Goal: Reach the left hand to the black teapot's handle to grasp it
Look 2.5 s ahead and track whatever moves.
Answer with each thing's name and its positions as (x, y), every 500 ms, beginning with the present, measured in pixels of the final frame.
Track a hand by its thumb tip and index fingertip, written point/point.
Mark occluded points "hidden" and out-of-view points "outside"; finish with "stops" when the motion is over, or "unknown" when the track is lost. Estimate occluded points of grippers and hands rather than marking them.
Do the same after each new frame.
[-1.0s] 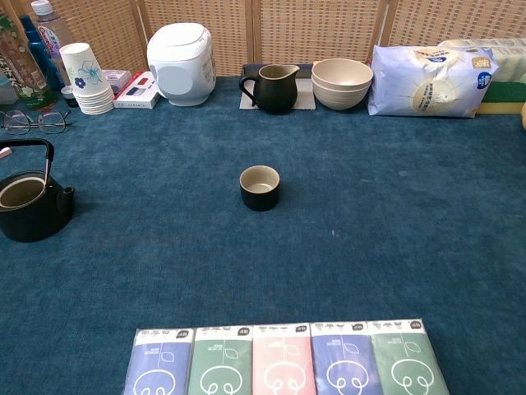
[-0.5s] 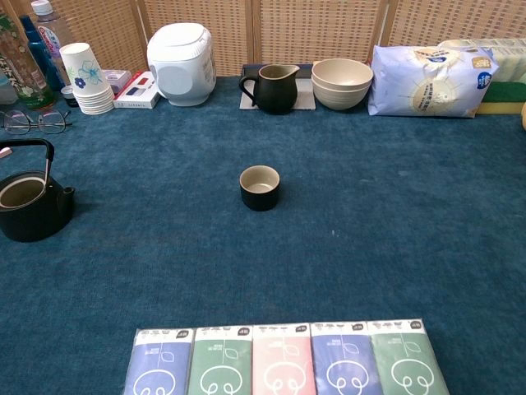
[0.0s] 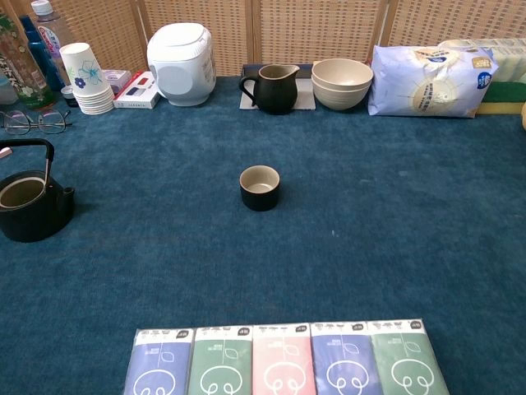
black teapot: (34, 202) (34, 202) (34, 202) (34, 202) (34, 202) (64, 153)
left robot hand: outside (25, 162)/(50, 86) (38, 162)/(60, 95) (60, 170)/(85, 126) (44, 163)/(51, 151) (71, 111)/(62, 104)

